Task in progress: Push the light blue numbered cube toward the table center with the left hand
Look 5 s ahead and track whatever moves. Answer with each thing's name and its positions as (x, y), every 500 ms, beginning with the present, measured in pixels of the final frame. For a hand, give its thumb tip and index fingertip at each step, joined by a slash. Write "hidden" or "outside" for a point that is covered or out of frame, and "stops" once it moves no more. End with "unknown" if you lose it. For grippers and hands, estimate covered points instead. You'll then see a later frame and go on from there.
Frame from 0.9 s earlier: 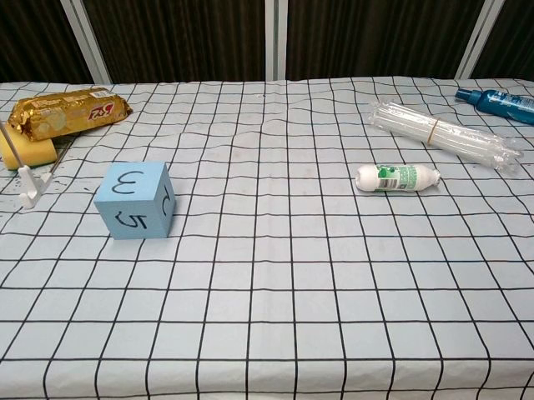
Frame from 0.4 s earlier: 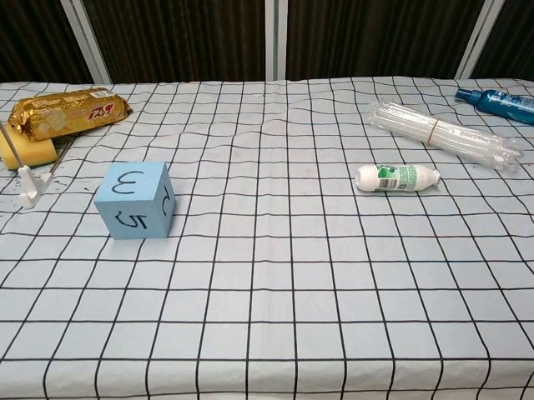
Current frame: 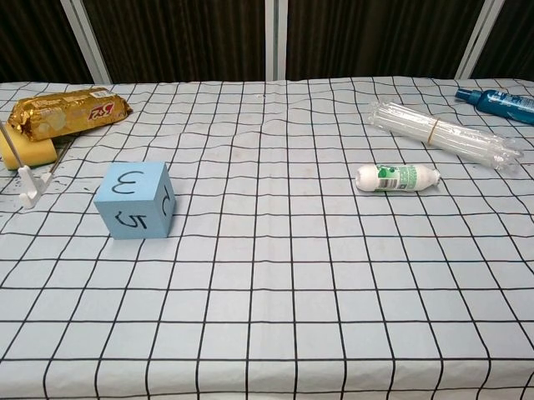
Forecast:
light blue numbered cube: (136, 201) (136, 201) (136, 201) (135, 198) (132, 195) (131, 195) (131, 195) (133, 191) (146, 181) (157, 170) (159, 168)
left robot hand: outside outside (47, 285)/(109, 239) (57, 263)/(113, 217) (42, 236)/(92, 192) (22, 222)/(70, 187) (21, 242)/(69, 212) (59, 239)/(103, 206) (74, 220)/(116, 190) (84, 195)/(126, 169) (92, 185)/(129, 163)

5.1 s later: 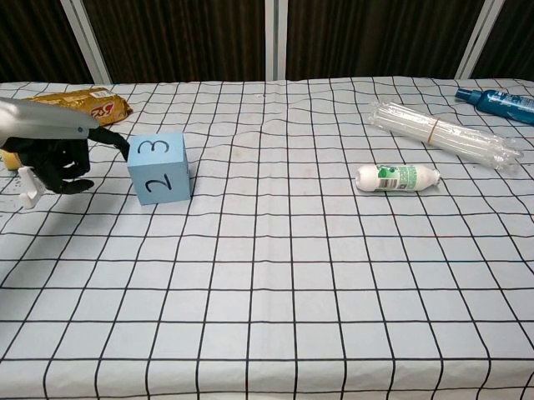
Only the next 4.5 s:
light blue numbered cube: (159, 168) (171, 165) (187, 164) (202, 164) (211, 167) (219, 171) (230, 172) (233, 171) stops
left robot hand: (93, 183)/(129, 162) (109, 168)/(144, 152) (132, 159)/(165, 143) (154, 153)/(188, 137) (171, 146)/(203, 135) (184, 146)/(216, 139) (202, 150)/(235, 140) (211, 151)/(245, 140) (208, 136)/(242, 131) (145, 82)/(186, 54)

